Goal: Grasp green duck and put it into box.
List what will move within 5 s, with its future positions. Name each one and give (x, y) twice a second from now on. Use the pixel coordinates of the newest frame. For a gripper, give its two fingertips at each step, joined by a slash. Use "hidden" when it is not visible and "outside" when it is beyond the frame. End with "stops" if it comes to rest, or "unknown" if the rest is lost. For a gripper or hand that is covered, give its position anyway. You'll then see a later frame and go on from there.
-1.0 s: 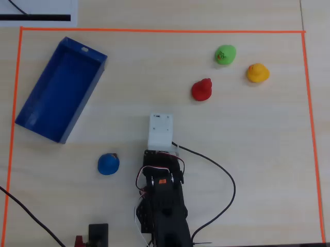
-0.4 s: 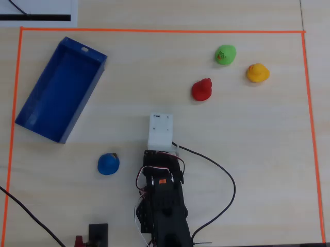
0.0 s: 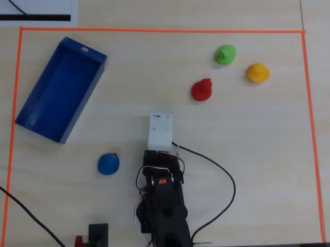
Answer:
gripper: (158, 153)/(158, 153) (158, 153)/(158, 153) (158, 153)/(158, 153) (158, 153)/(158, 153) (158, 153)/(158, 153) (158, 153)/(158, 153) (179, 126)/(166, 121) (240, 50)/(213, 38) (261, 32)/(235, 20) (247, 33)/(225, 23) (245, 34)/(223, 25)

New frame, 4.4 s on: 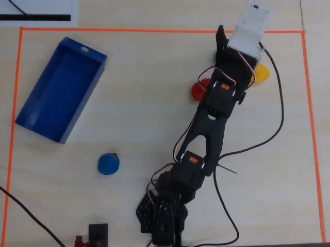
green rubber duck: hidden hidden hidden (225, 55) (225, 54) (225, 54) (229, 56) (132, 56) hidden hidden (43, 117)
gripper: (249, 34)/(226, 24) (246, 33)/(224, 23) (242, 45)/(222, 36) (247, 47)/(228, 37) (237, 51)/(219, 42) (233, 55)/(217, 46) (228, 57)/(224, 53) (126, 66)/(121, 63) (57, 110)/(51, 110) (48, 111)/(22, 111) (98, 54)/(96, 54)

